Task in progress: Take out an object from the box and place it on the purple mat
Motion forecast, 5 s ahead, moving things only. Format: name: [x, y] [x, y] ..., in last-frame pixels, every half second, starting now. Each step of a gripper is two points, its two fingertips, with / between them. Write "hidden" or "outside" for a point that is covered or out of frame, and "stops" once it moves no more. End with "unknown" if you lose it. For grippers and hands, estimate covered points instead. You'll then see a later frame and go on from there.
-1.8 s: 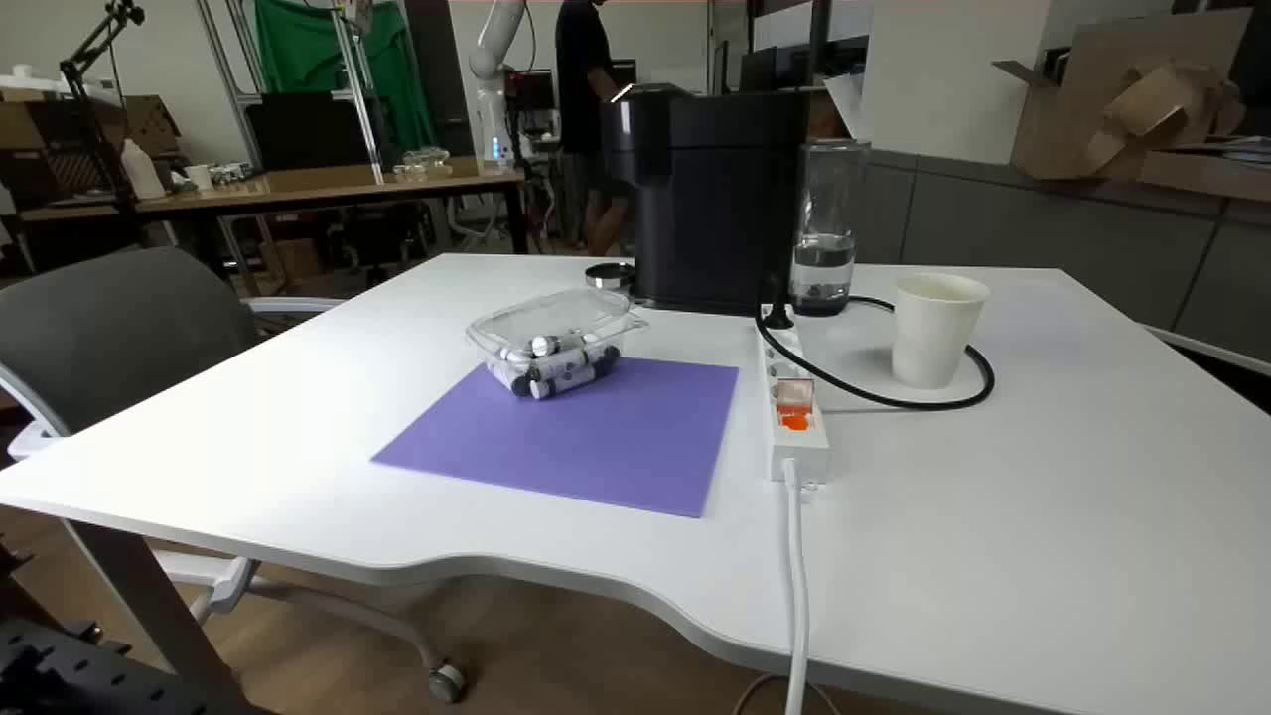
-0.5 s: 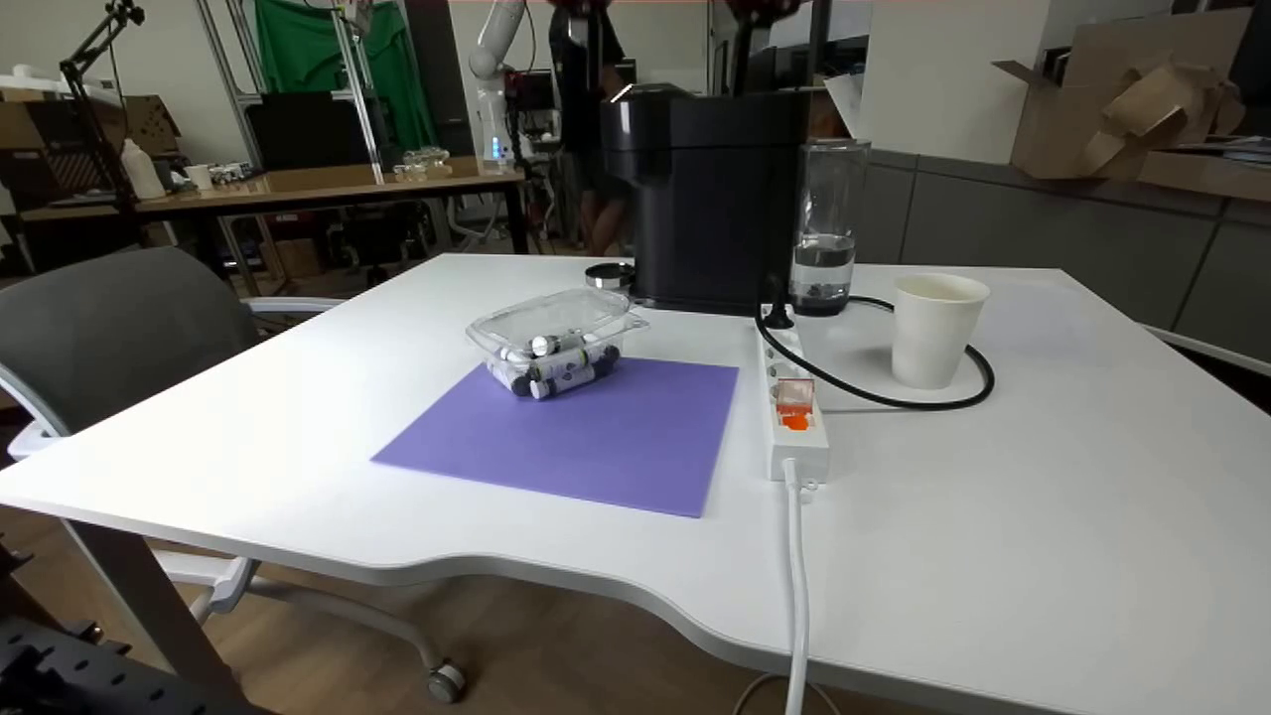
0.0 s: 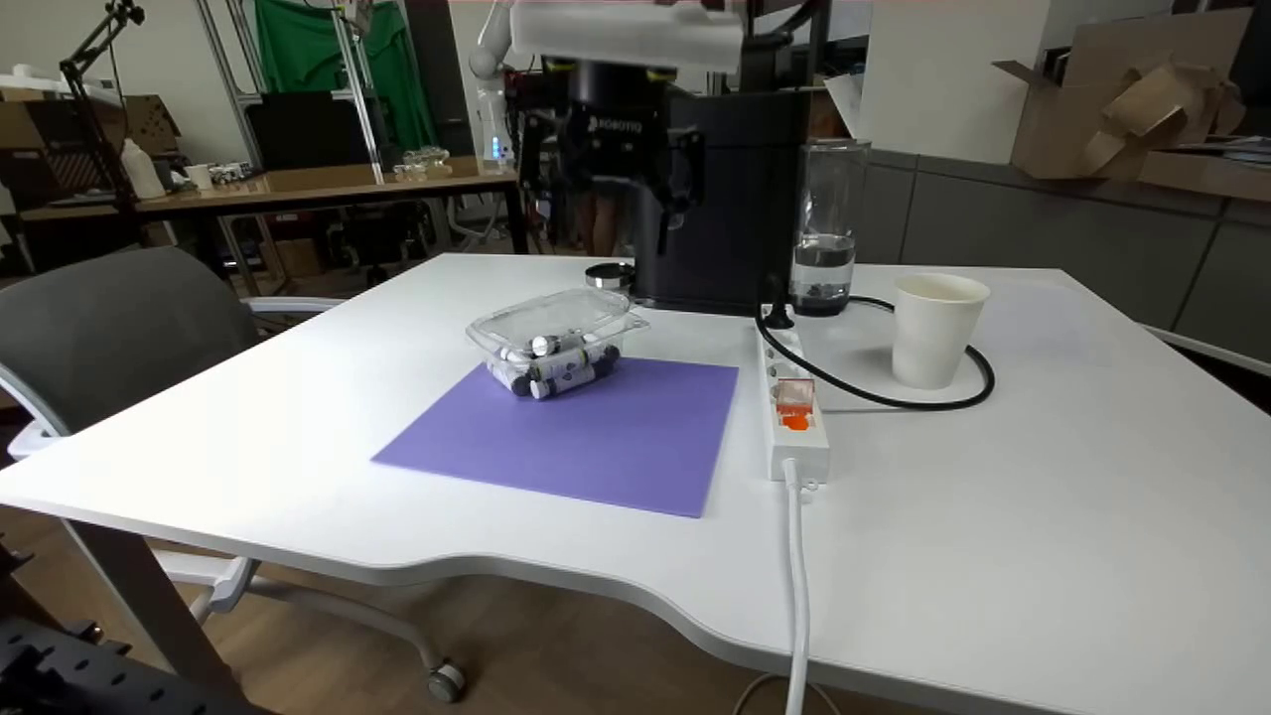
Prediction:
clear plastic box with hinged lid: [556, 342] [556, 342] [556, 342] [556, 342] [556, 342] [556, 341] [556, 337] [553, 328] [542, 314] [532, 305] [542, 329]
gripper: [658, 254]/[563, 246] [655, 298]/[571, 290] [666, 305]/[582, 295] [689, 337]/[611, 322] [664, 325]/[594, 306] [662, 317]/[594, 298] [644, 311]/[578, 289] [617, 288]/[550, 260] [571, 252]/[502, 215] [529, 239]/[461, 208] [554, 248]/[489, 236]

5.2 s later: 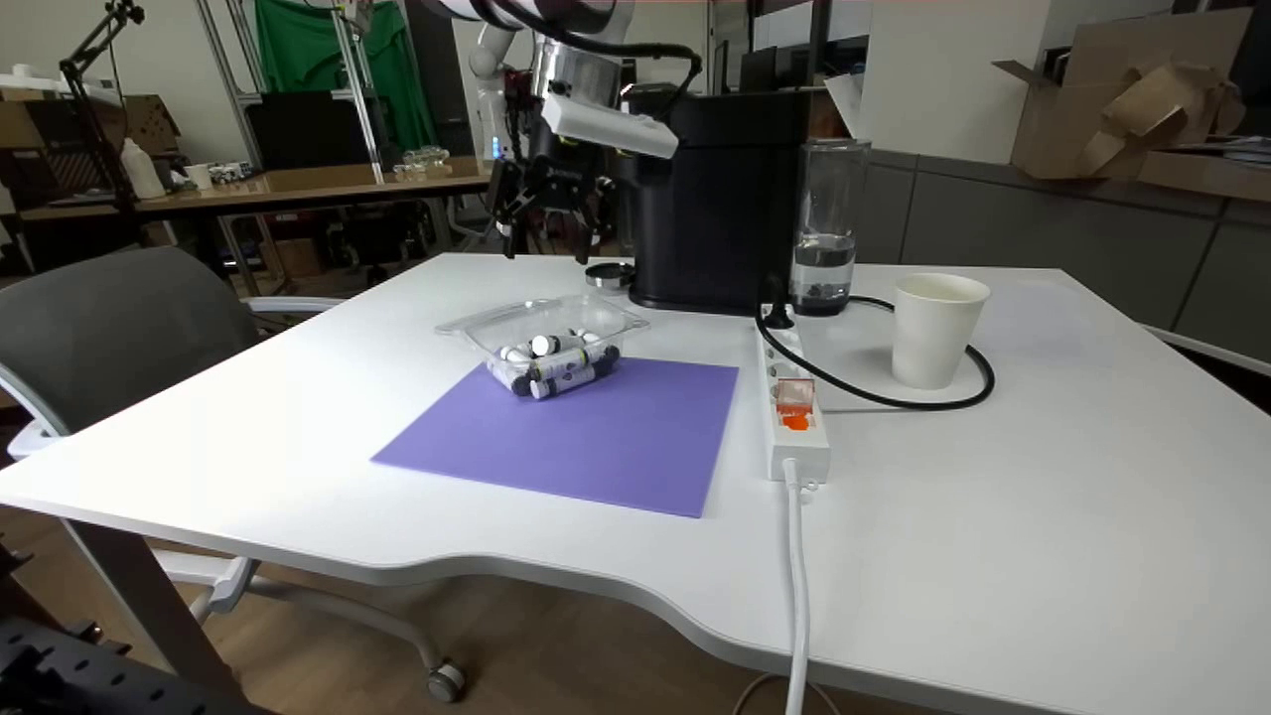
gripper: [579, 263]/[514, 258] [602, 298]/[531, 304] [594, 319]/[518, 330] [559, 348]/[501, 356] [564, 357]/[503, 365] [568, 329]/[496, 334] [586, 312]/[516, 317] [591, 321]/[521, 324] [587, 325]/[517, 328] [577, 345]/[530, 346] [568, 345]/[551, 346]

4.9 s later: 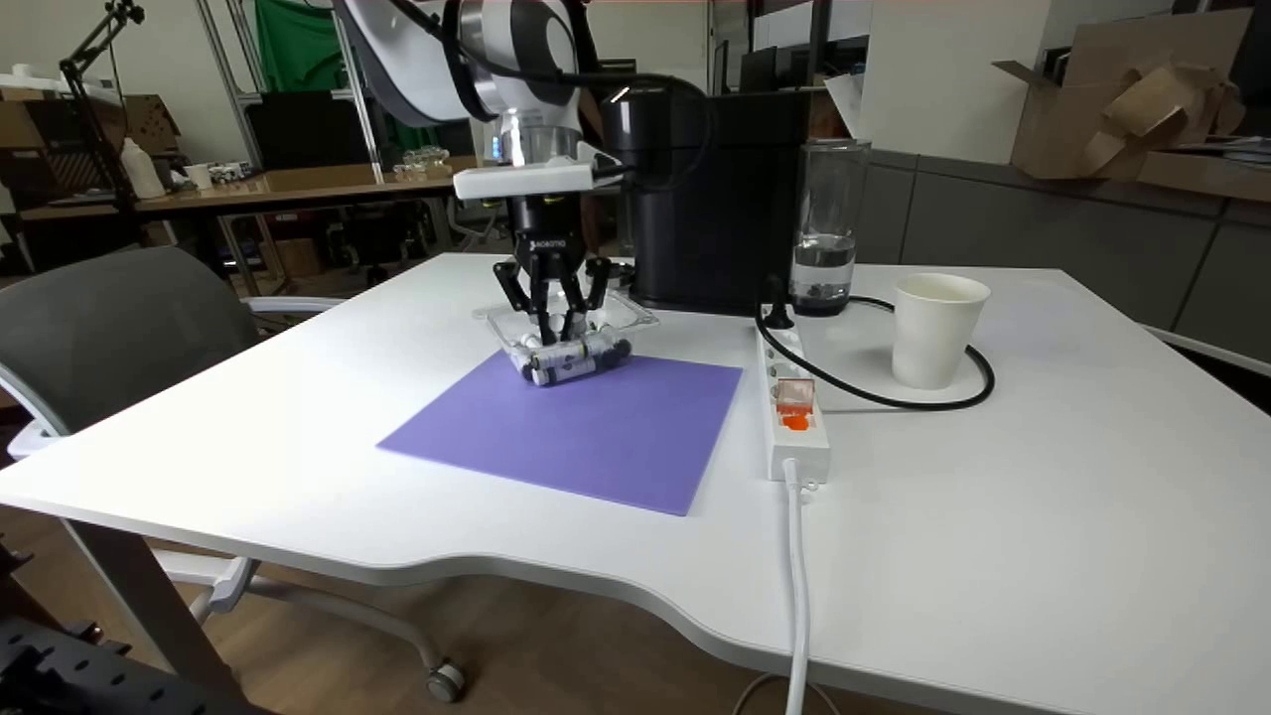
gripper: [569, 345]/[551, 346] [566, 339]/[559, 340] [575, 315]/[559, 316] [589, 329]/[535, 332] [599, 339]/[528, 341] [599, 343]/[528, 345] [590, 336]/[519, 342] [609, 340]/[542, 350] [607, 341]/[543, 351] [600, 347]/[531, 356] [596, 351]/[529, 362]

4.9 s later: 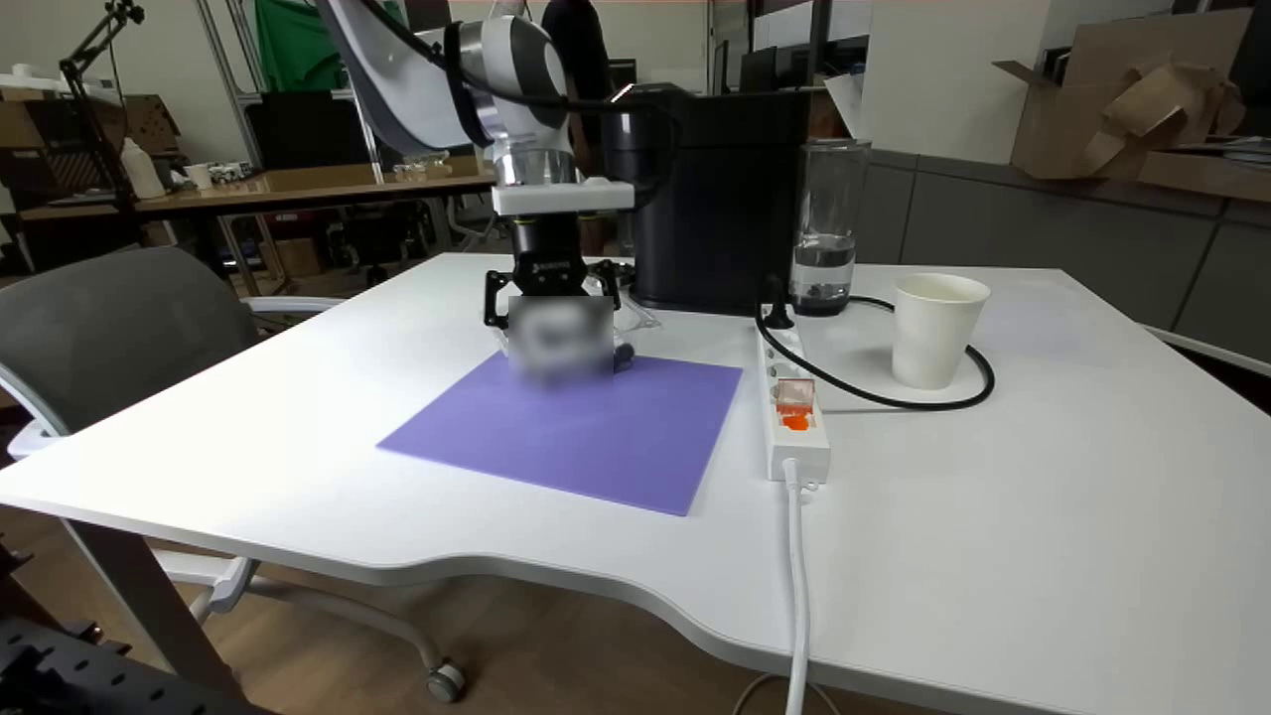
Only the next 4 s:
white tube with yellow bands: [562, 355] [560, 355] [567, 347] [577, 314] [592, 278] [603, 313] [604, 372] [605, 407] [606, 415]
gripper: [597, 353]/[529, 364] [596, 348]/[531, 360] [600, 347]/[534, 359] [618, 305]/[553, 317] [631, 255]/[560, 266] [643, 310]/[567, 314] [647, 371]/[572, 370] [642, 406]/[567, 399] [652, 392]/[572, 384]

